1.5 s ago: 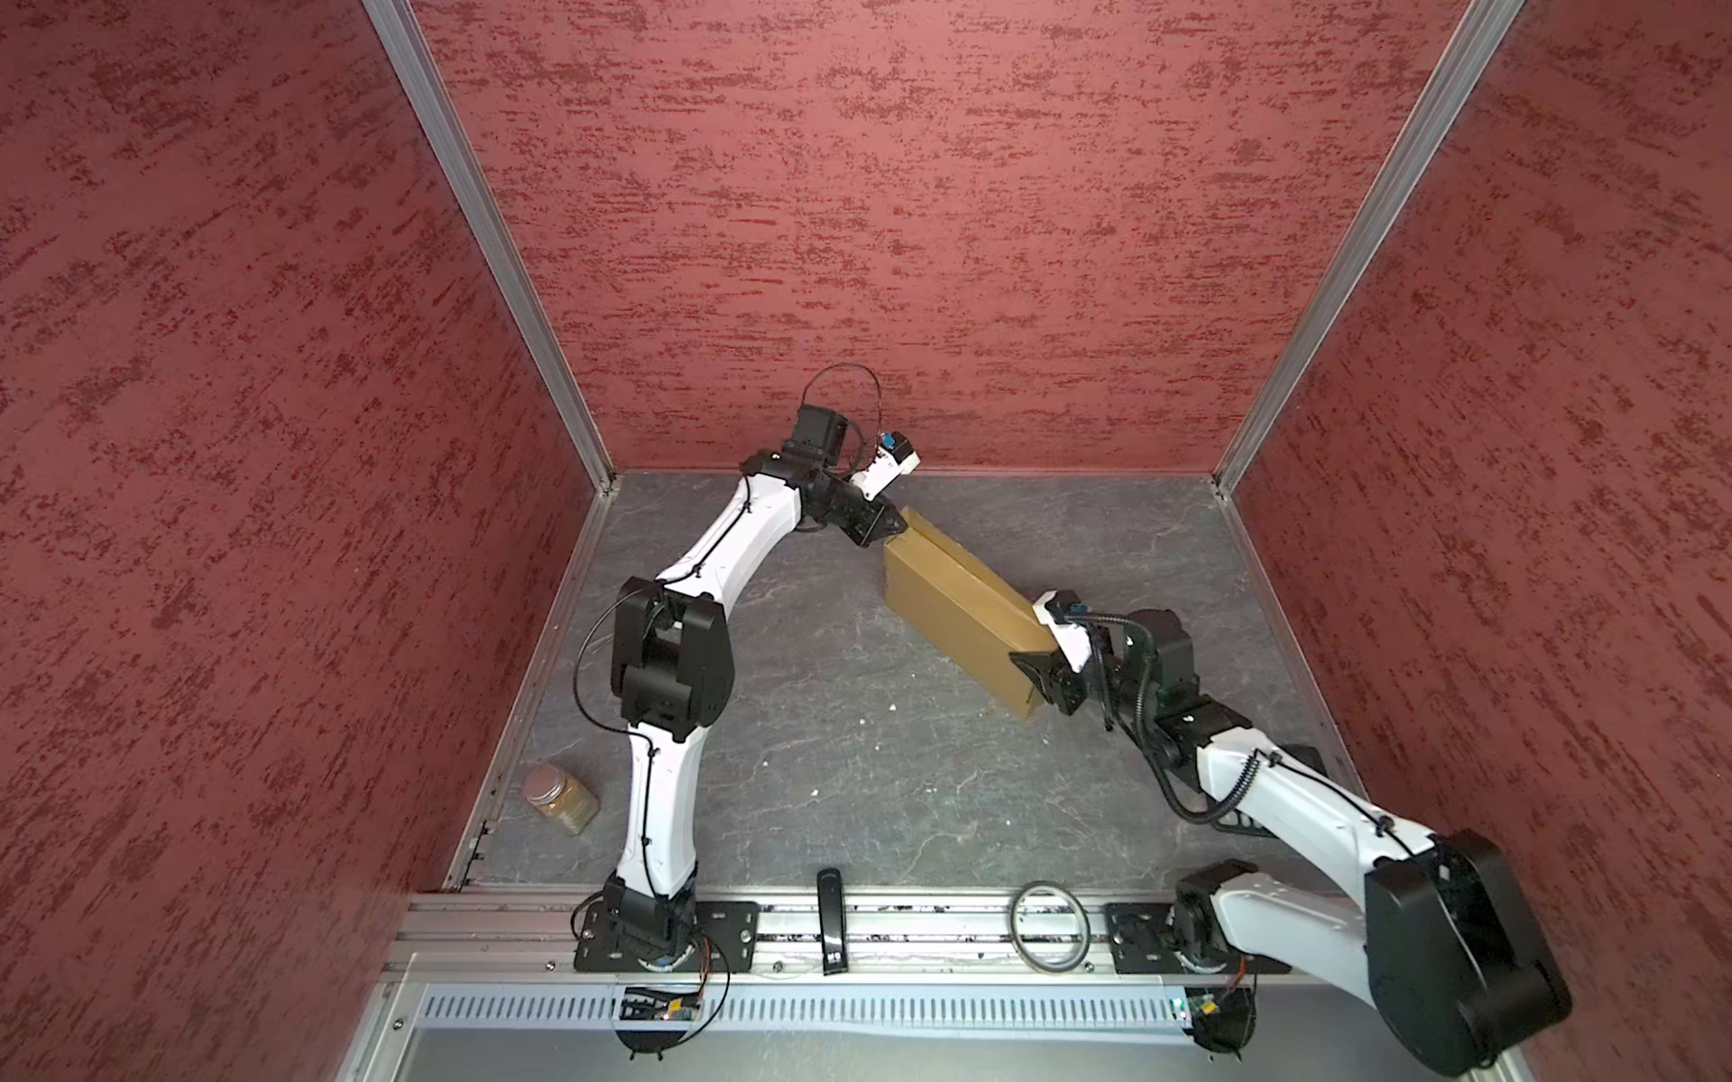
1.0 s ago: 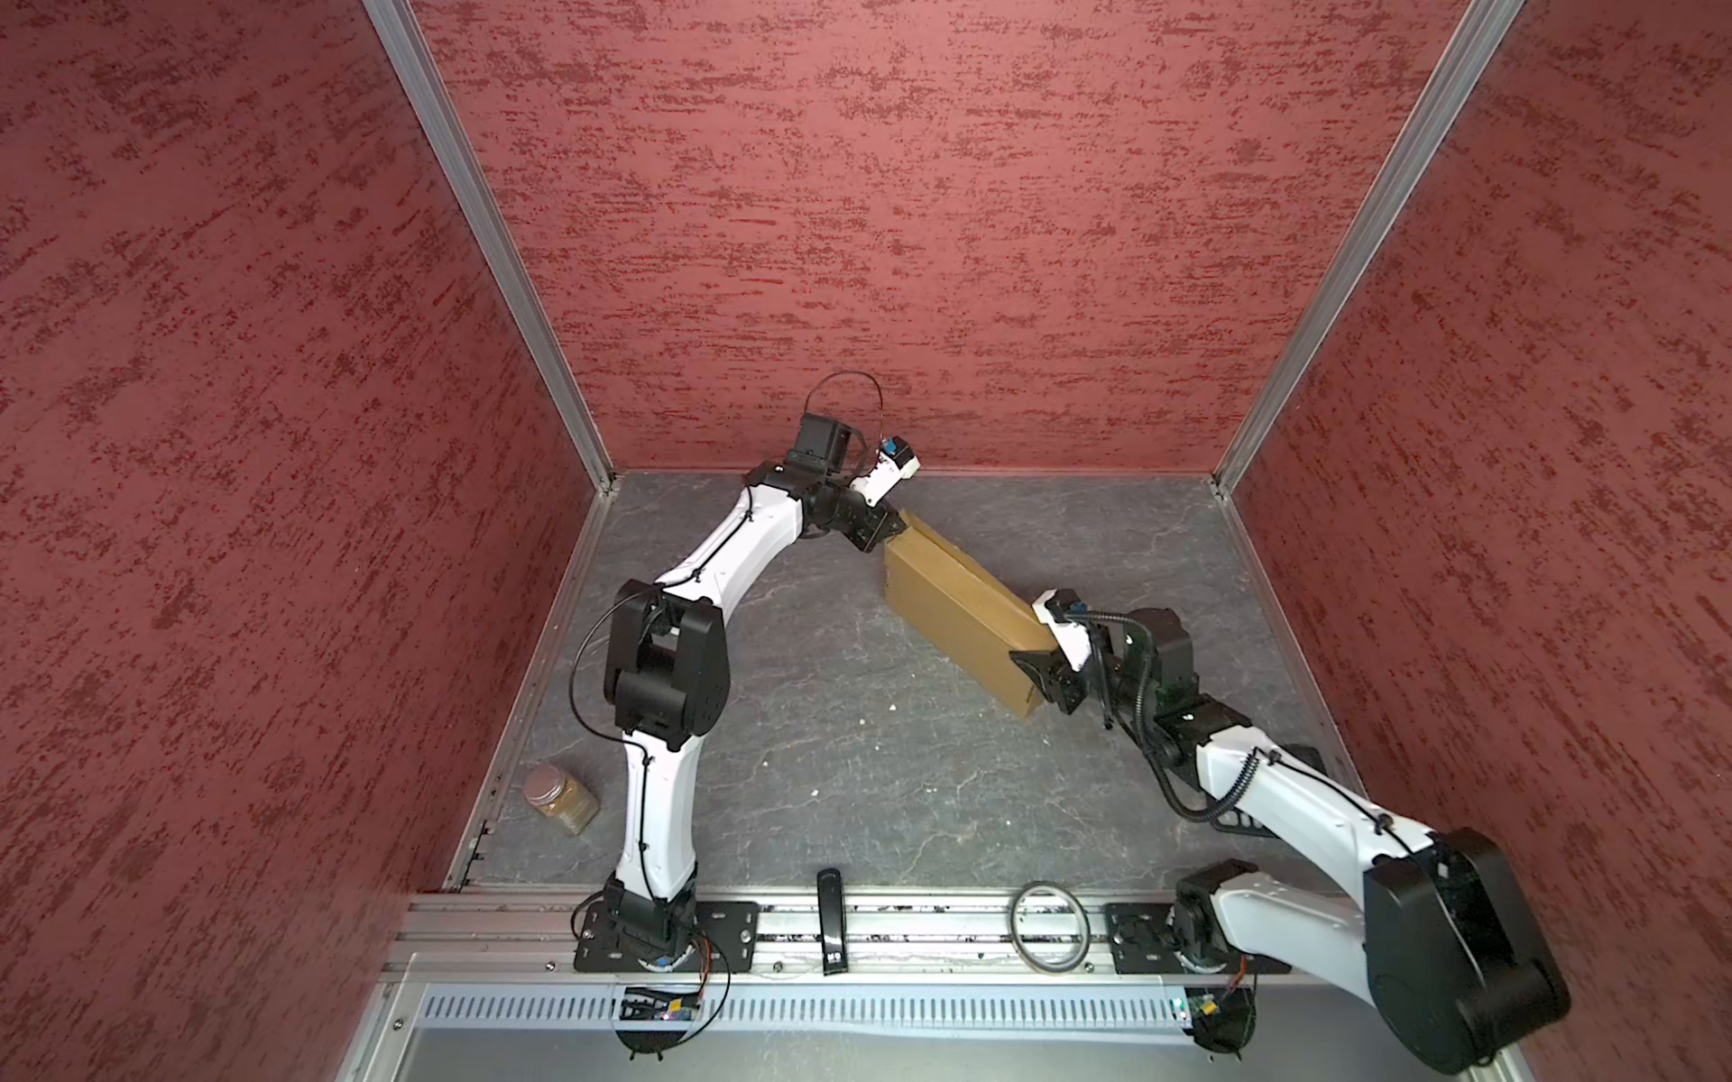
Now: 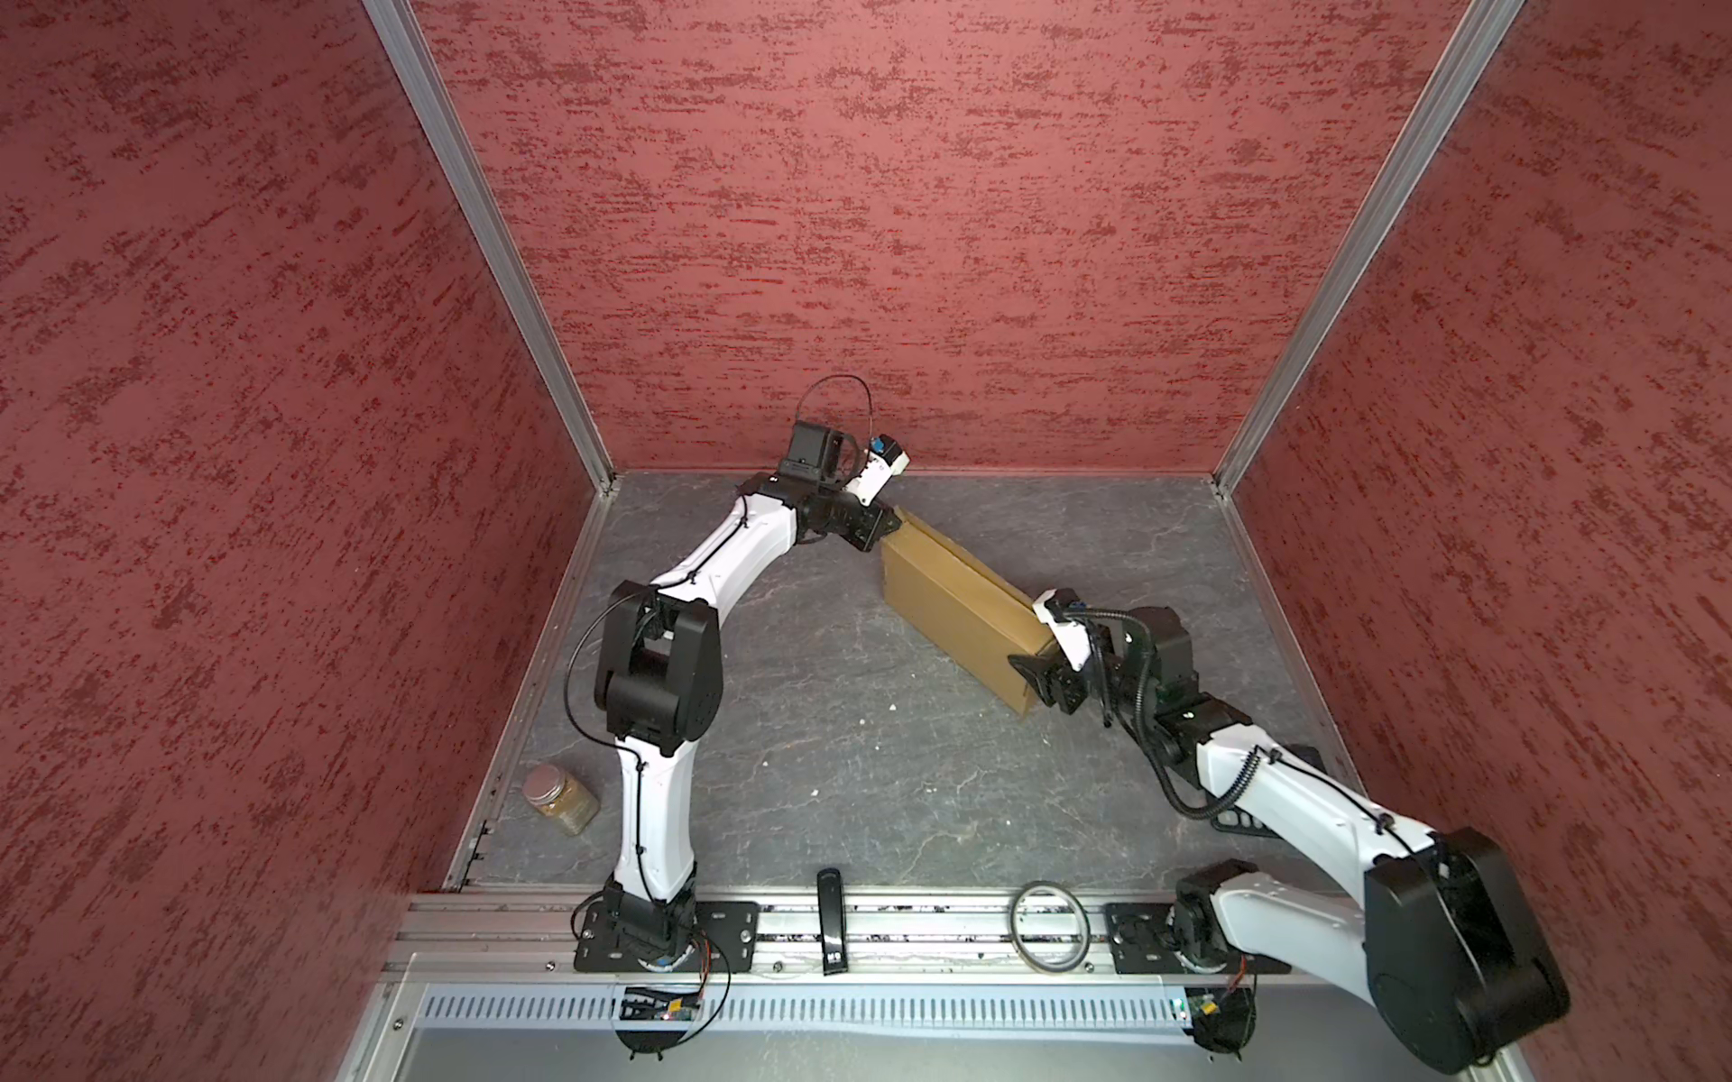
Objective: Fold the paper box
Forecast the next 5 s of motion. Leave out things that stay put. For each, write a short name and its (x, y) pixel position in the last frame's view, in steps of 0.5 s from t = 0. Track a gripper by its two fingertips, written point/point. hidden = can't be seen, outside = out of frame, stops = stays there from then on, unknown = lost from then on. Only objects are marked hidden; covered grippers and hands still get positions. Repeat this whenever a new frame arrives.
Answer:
robot's right gripper: (1010, 658)/(1038, 630) (1019, 652)/(1050, 623) (1052, 615)/(1079, 600) (1081, 608)/(1105, 607) (1079, 645)/(1104, 647) (1059, 652)/(1083, 653) (1050, 649)/(1075, 648) (1049, 644)/(1075, 643) (1048, 640)/(1075, 639) (1047, 641)/(1074, 639) (1046, 659)/(1073, 657)

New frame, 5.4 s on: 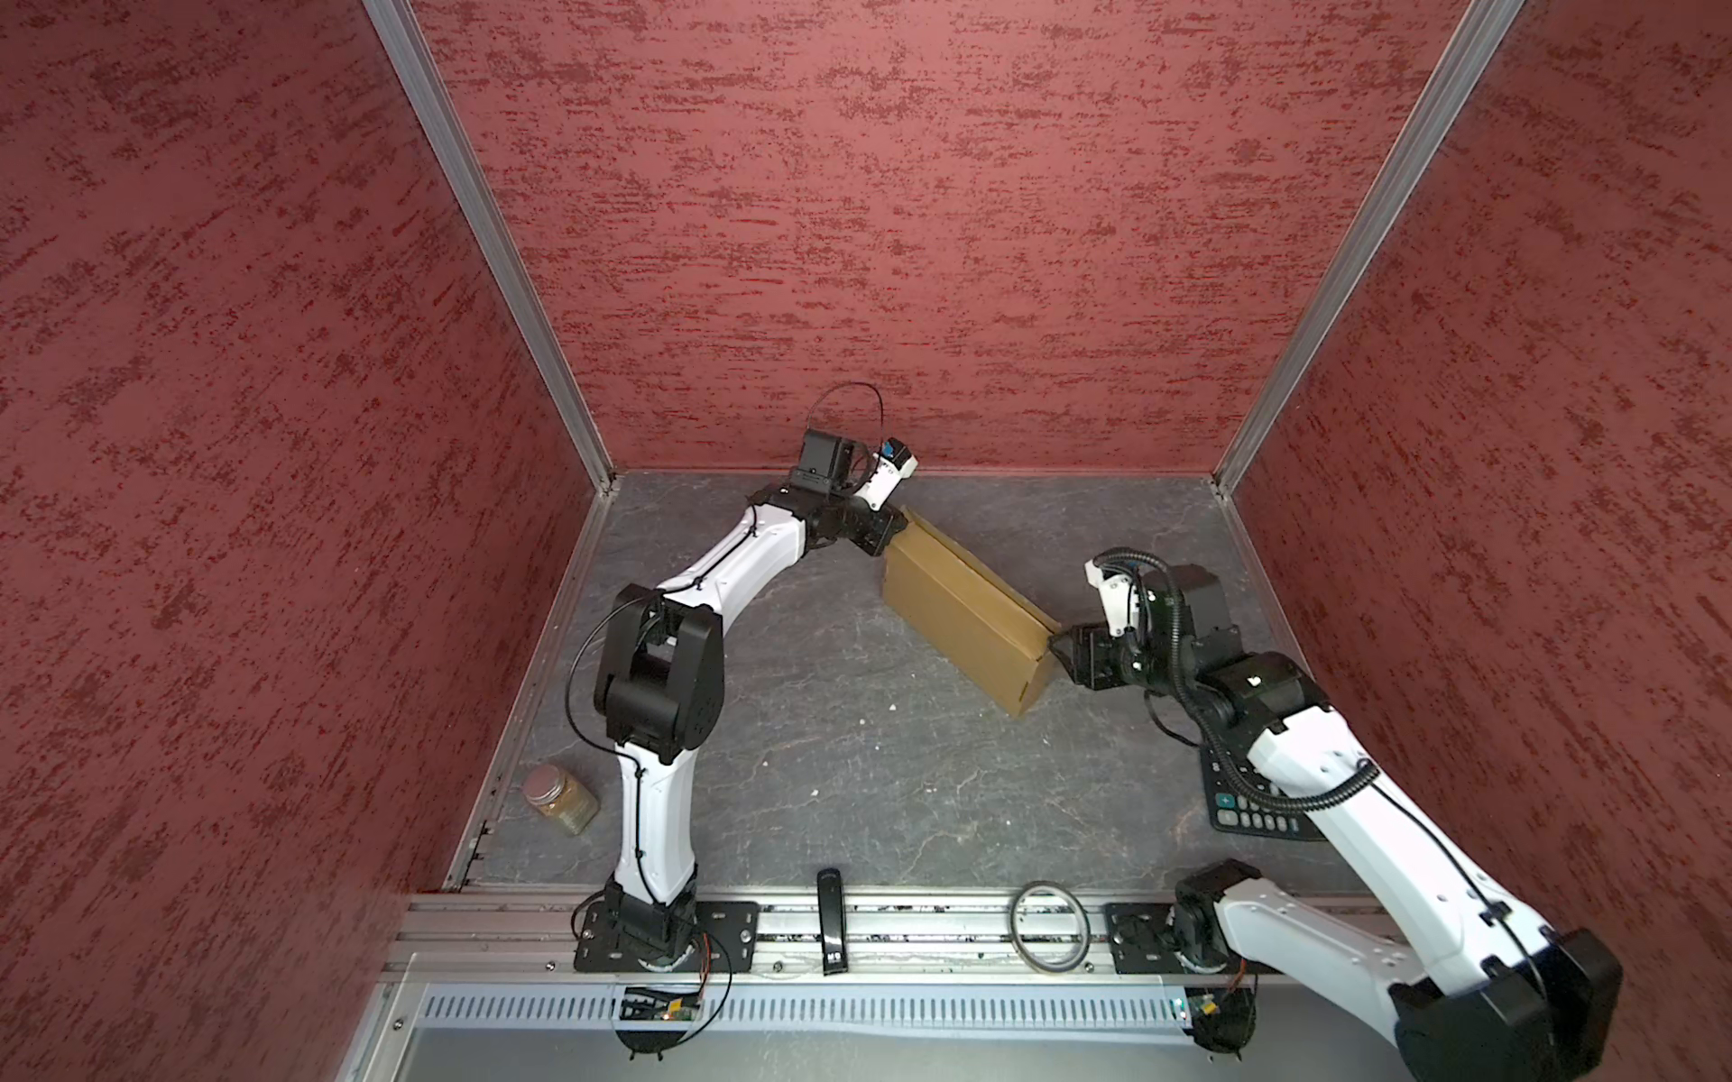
robot's right gripper: (1048, 644)/(1081, 639) (1014, 625)/(1071, 594) (1000, 622)/(1056, 582) (995, 623)/(1051, 580) (980, 635)/(1032, 590) (982, 637)/(1024, 600) stops

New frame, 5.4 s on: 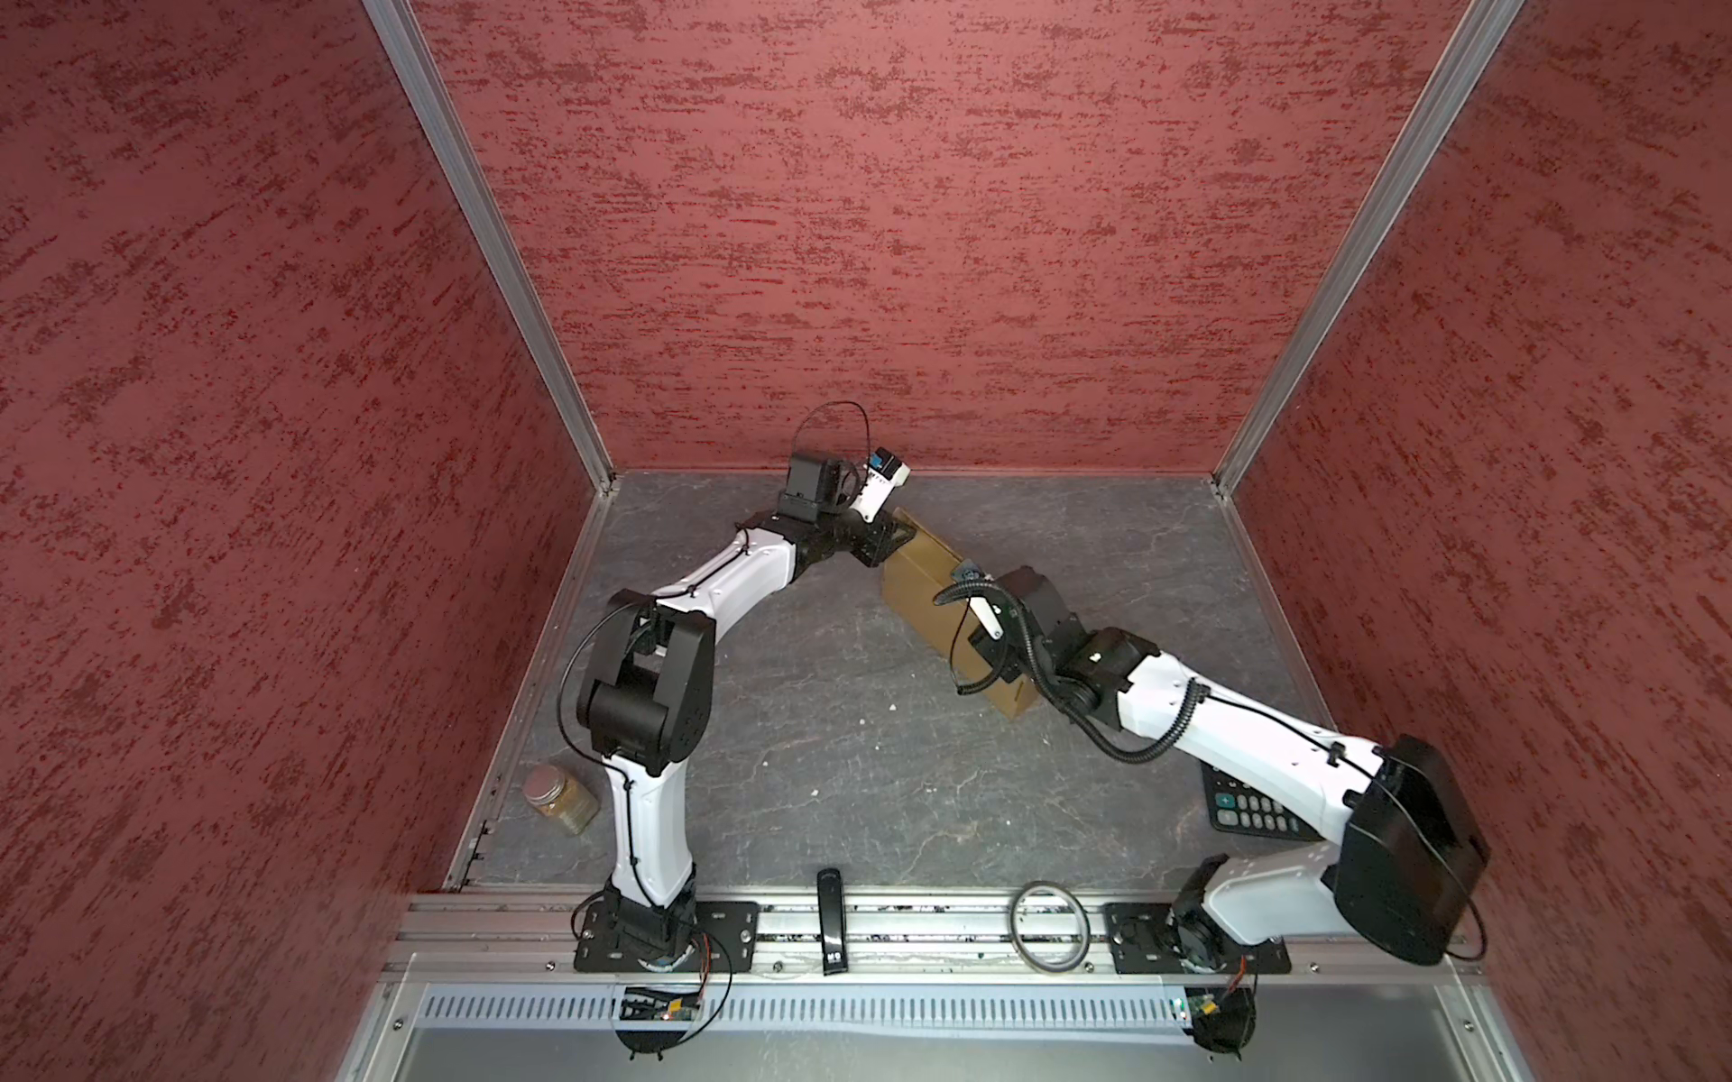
robot's left gripper: (898, 525)/(911, 534) (890, 528)/(907, 540) (890, 527)/(906, 538) (896, 523)/(910, 534) (896, 523)/(912, 535) (890, 524)/(908, 540) (886, 523)/(903, 540) (879, 523)/(899, 541) (865, 524)/(887, 542) (833, 545)/(856, 558) (835, 522)/(859, 514)

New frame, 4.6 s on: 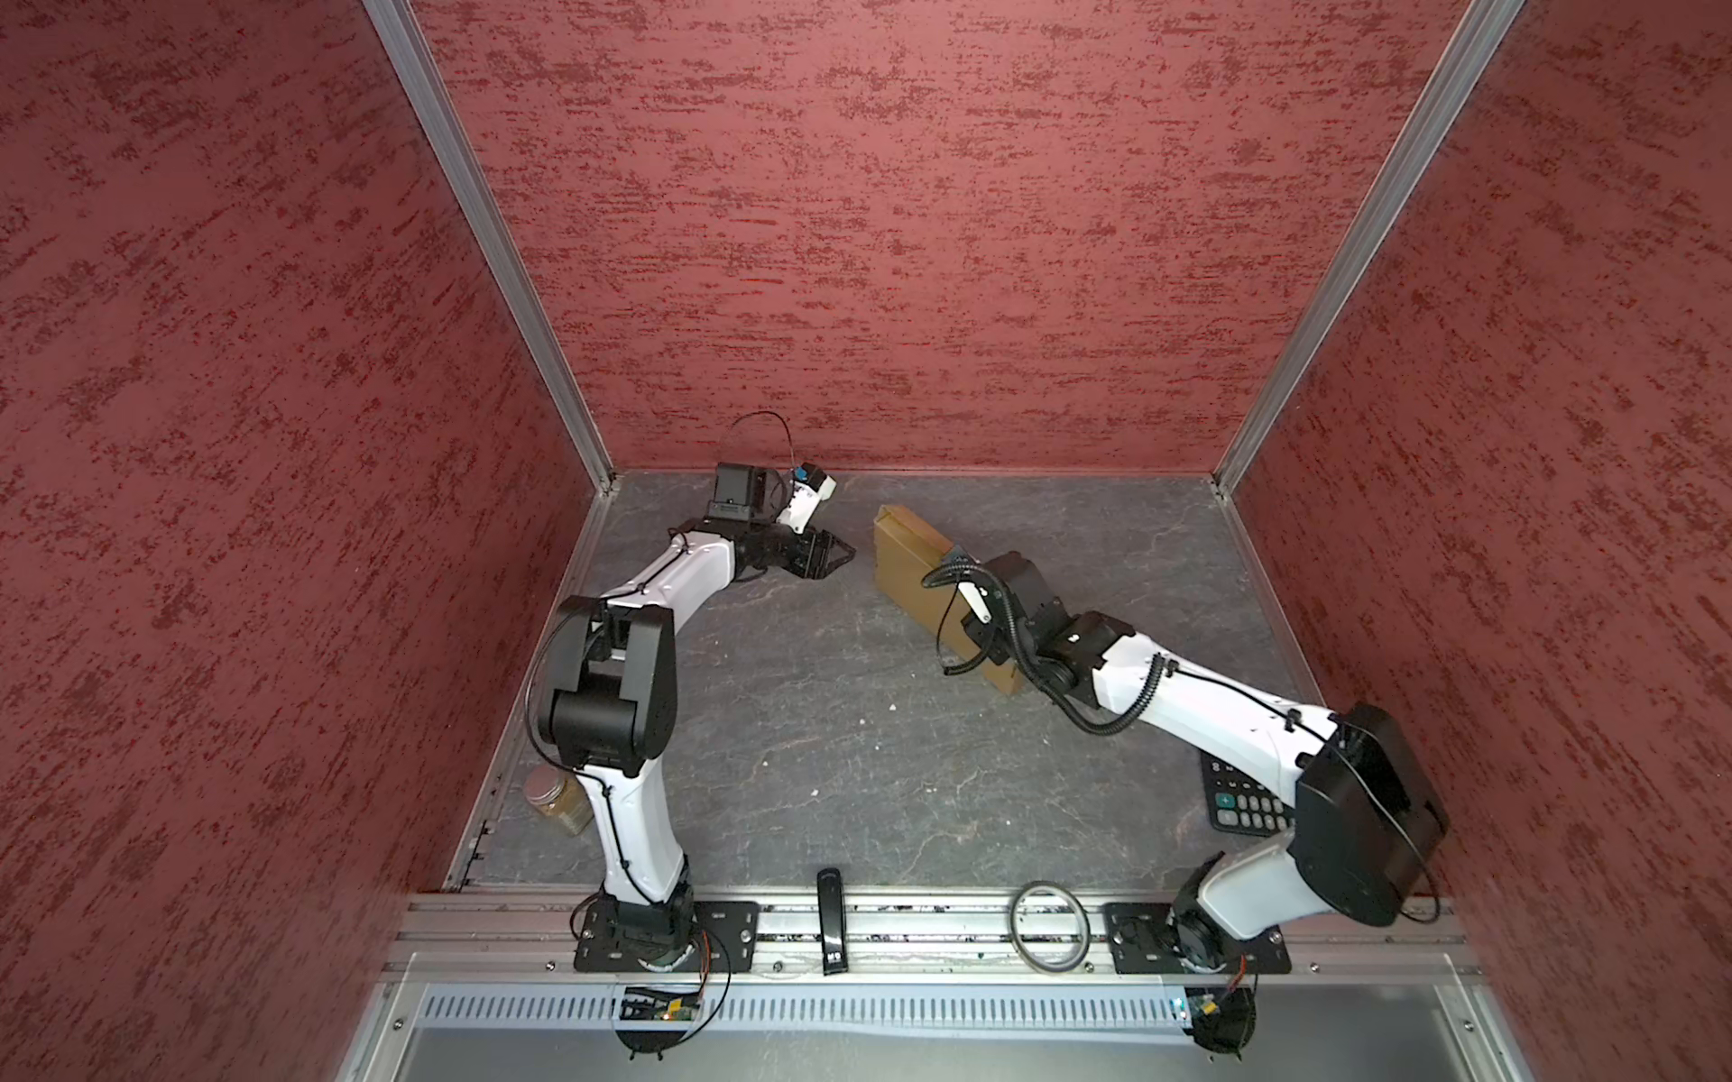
robot's left gripper: (830, 543)/(853, 553) (839, 525)/(861, 513) (866, 531)/(889, 509) (872, 521)/(895, 500) (877, 526)/(900, 506) (878, 532)/(899, 514) stops
robot's right gripper: (980, 612)/(1007, 588) (979, 611)/(1006, 587) (978, 611)/(1005, 587) (977, 610)/(1004, 586) (977, 610)/(1004, 586) (977, 610)/(1004, 586) (973, 615)/(1008, 585) (971, 609)/(1014, 576) (969, 601)/(1032, 566) (998, 573)/(1068, 556) (1039, 560)/(1104, 567)

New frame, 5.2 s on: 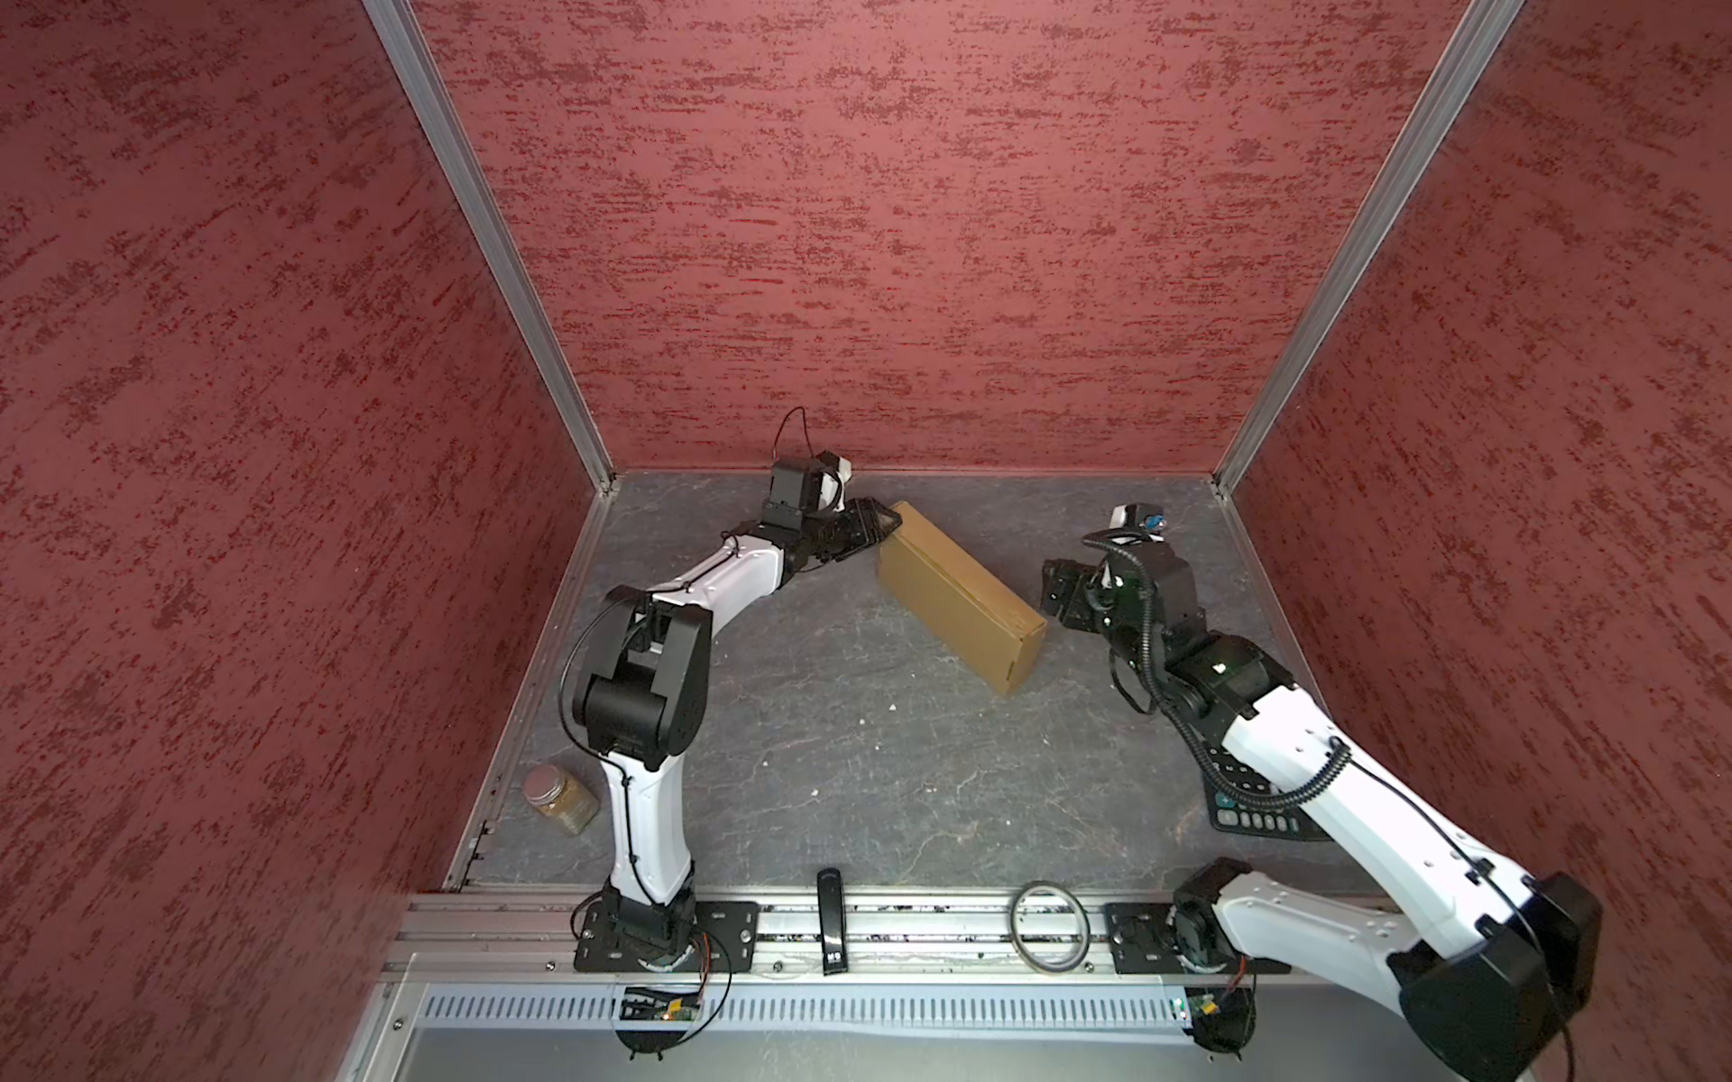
robot's left gripper: (876, 532)/(900, 521) (856, 524)/(882, 515) (848, 498)/(872, 491) (867, 487)/(888, 486) (884, 495)/(905, 497) (884, 500)/(905, 501) (880, 525)/(901, 526) (873, 532)/(892, 533) (864, 547)/(878, 547) (874, 565)/(890, 564) (839, 550)/(855, 544)
robot's right gripper: (1049, 565)/(1110, 578) (1061, 601)/(1102, 618) (1045, 616)/(1077, 635) (1033, 615)/(1058, 635) (1029, 620)/(1051, 638) (1030, 622)/(1049, 637) (1035, 621)/(1052, 635) (1037, 617)/(1054, 629) (1047, 607)/(1066, 619) (1053, 595)/(1082, 610) (1063, 578)/(1095, 593)

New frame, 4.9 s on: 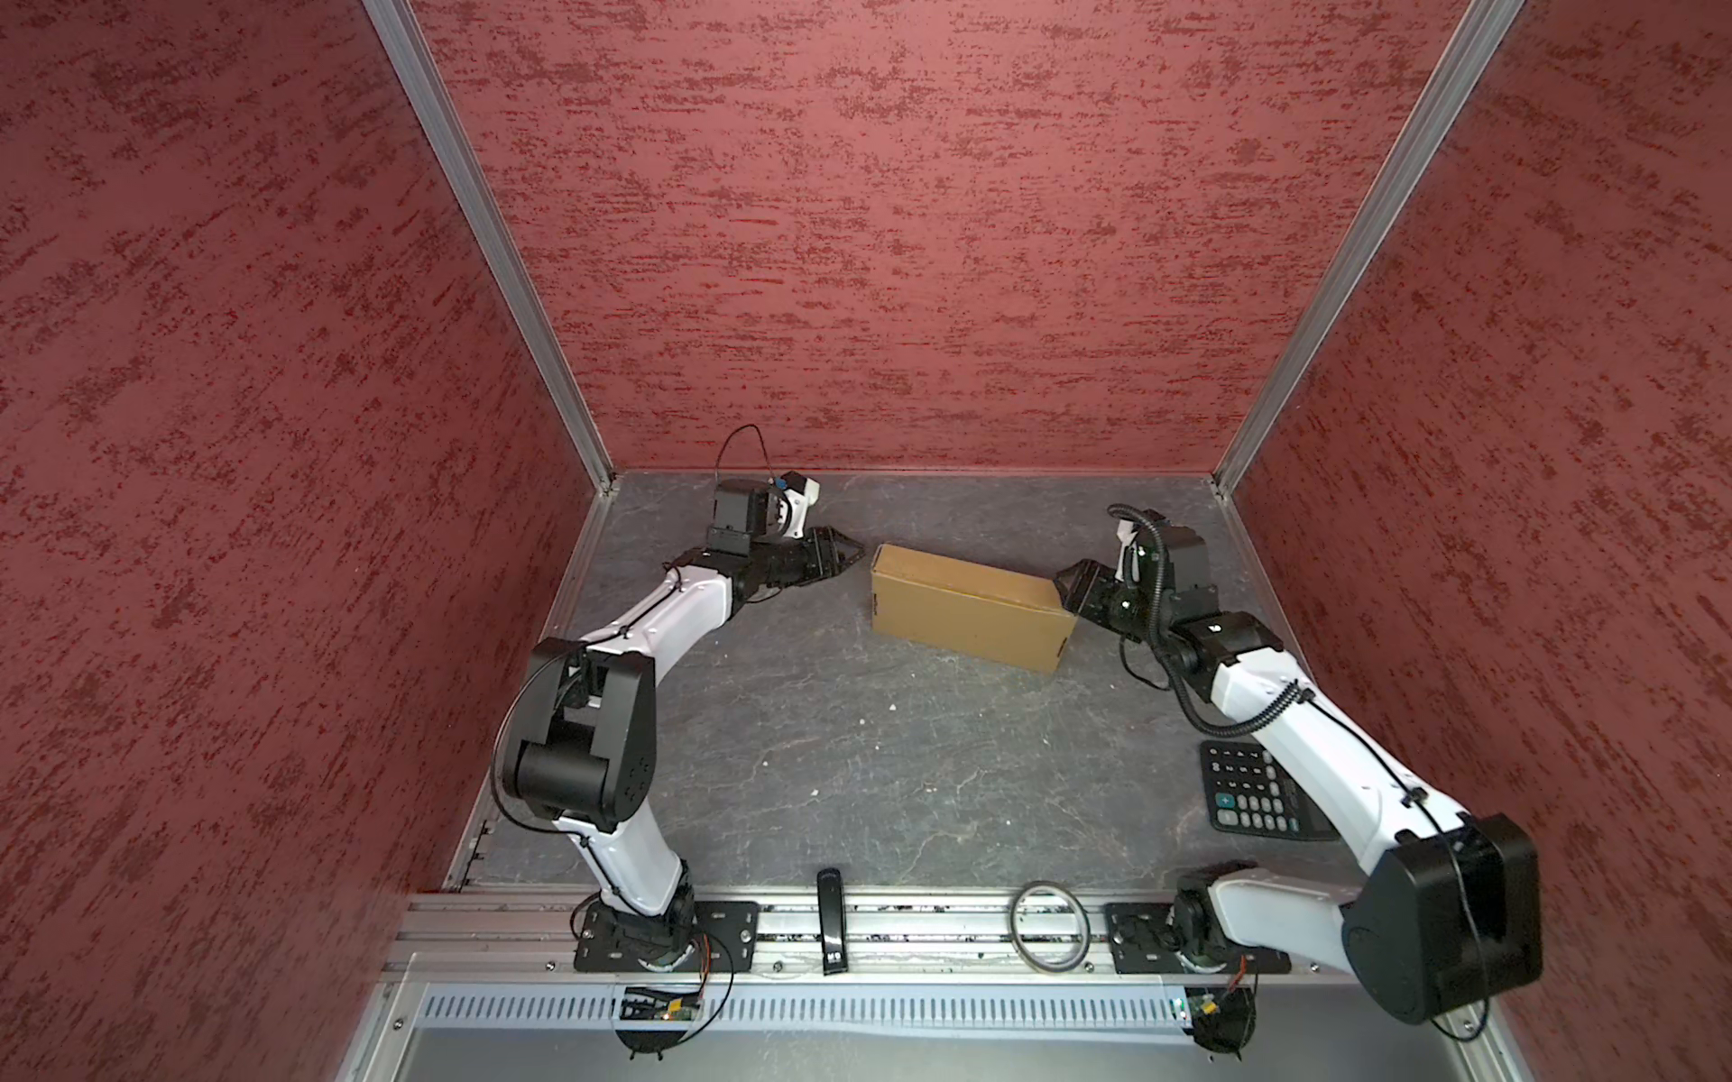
robot's right gripper: (1058, 577)/(1091, 592) (1098, 592)/(1115, 601) (1084, 619)/(1096, 624) (1071, 614)/(1081, 620) (1064, 616)/(1075, 620) (1077, 605)/(1093, 611) (1077, 585)/(1102, 596) (1059, 584)/(1077, 593) (1057, 589)/(1074, 597) (1057, 597)/(1073, 604) (1063, 612)/(1078, 618)

